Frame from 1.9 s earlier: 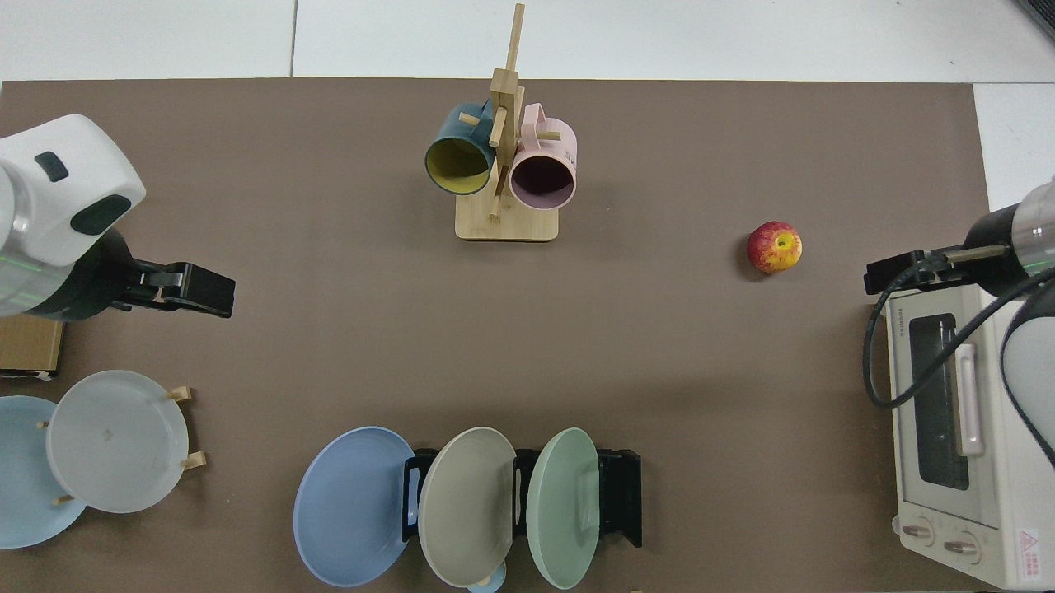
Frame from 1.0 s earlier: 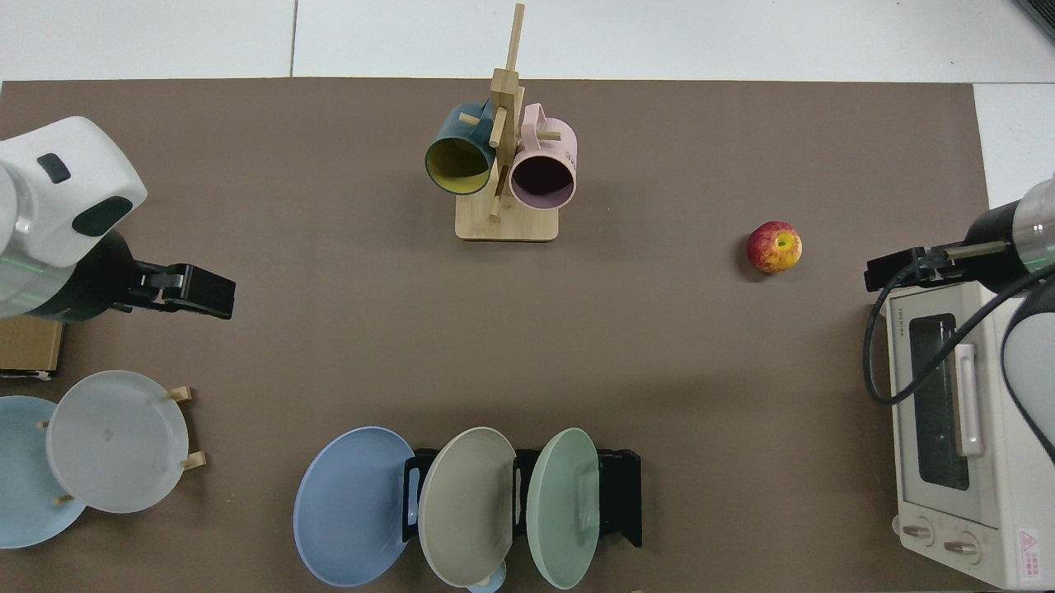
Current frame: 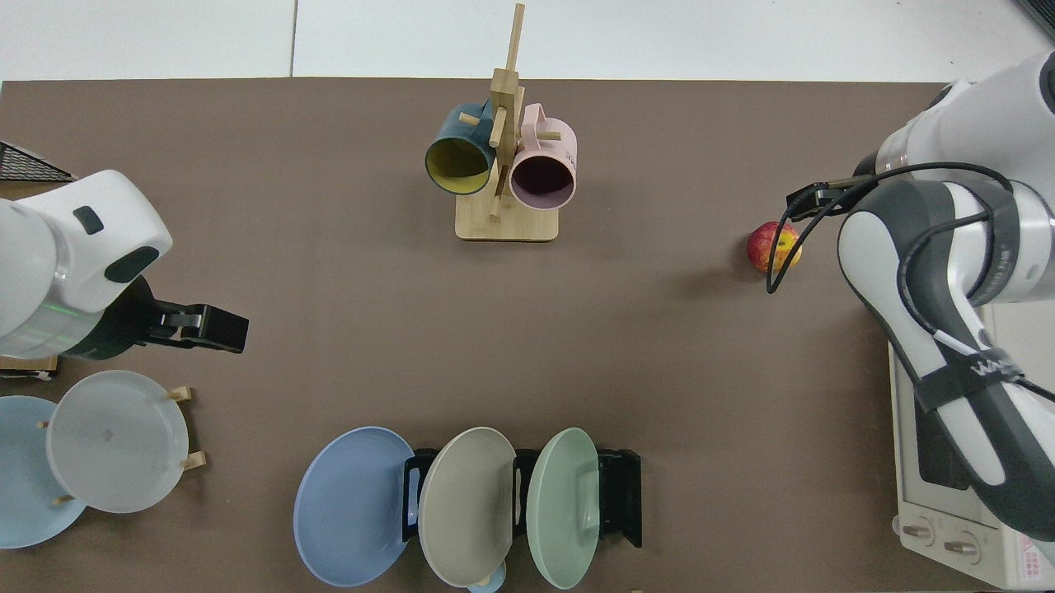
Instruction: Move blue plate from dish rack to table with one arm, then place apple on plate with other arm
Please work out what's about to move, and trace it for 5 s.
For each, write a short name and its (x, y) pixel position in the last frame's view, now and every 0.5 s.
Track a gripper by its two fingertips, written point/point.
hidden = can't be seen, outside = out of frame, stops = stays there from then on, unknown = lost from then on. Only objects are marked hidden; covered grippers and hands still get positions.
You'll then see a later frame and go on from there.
blue plate: (356, 506) (356, 506) (356, 506) (356, 506) (361, 507) (354, 503) (342, 489) (314, 435) (322, 361) (362, 323) (421, 326)
red-yellow apple: (775, 247) (775, 247) (775, 247) (775, 247) (775, 247) (780, 242) (797, 238) (832, 245) (863, 272) (871, 299) (841, 311)
robot's left gripper: (238, 344)/(148, 338) (296, 431)/(216, 424) (336, 484)/(266, 475) (348, 505)/(298, 497) (338, 507)/(328, 505) (330, 506)/(320, 504) (320, 493)/(309, 492) (286, 454)/(275, 454) (277, 359)/(267, 360) (350, 326)/(344, 328) (425, 331)/(418, 332)
robot's right gripper: (864, 207)/(797, 214) (836, 216)/(774, 222) (811, 235)/(753, 240) (801, 246)/(745, 251) (795, 252)/(745, 256) (791, 251)/(748, 255) (810, 243)/(764, 246) (850, 254)/(798, 259) (891, 277)/(833, 282) (887, 317)/(827, 323) (852, 323)/(791, 328)

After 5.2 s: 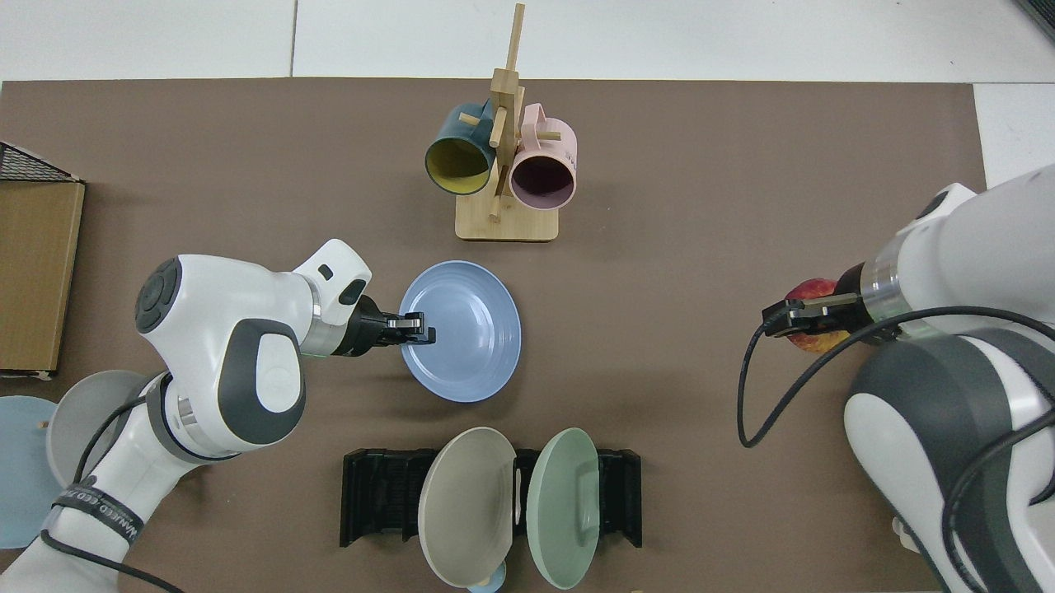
blue plate: (460, 331) (481, 342) (506, 348) stops
red-yellow apple: (819, 315) (771, 327) (755, 333) (735, 339) (705, 343) (679, 344) hidden hidden hidden hidden (509, 372)
robot's left gripper: (434, 337)/(427, 338) (453, 347)/(446, 347) (470, 347)/(427, 354) (450, 336)/(398, 342) (319, 323)/(246, 320) (261, 310)/(174, 301) (248, 305)/(160, 294) (244, 301)/(155, 290) (228, 299)/(136, 288) stops
robot's right gripper: (837, 327)/(776, 331) (801, 338)/(738, 340) (780, 346)/(717, 346) (757, 356)/(694, 355) (736, 355)/(674, 352) (645, 370)/(587, 363) (575, 387)/(523, 379) (537, 389)/(491, 378) (534, 387)/(489, 375) (537, 376)/(477, 360) (579, 332)/(510, 320)

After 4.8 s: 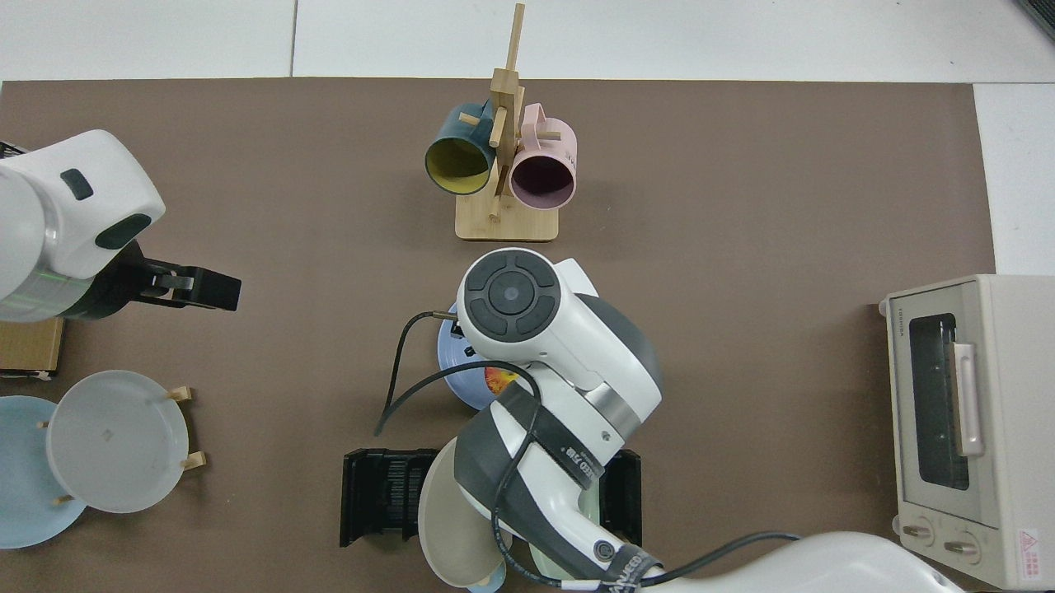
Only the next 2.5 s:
robot's right gripper: (546, 359)/(482, 341) (662, 299)/(587, 293) (830, 279)/(748, 282) (944, 278)/(860, 289) (945, 262)/(861, 269) (945, 262)/(861, 263)

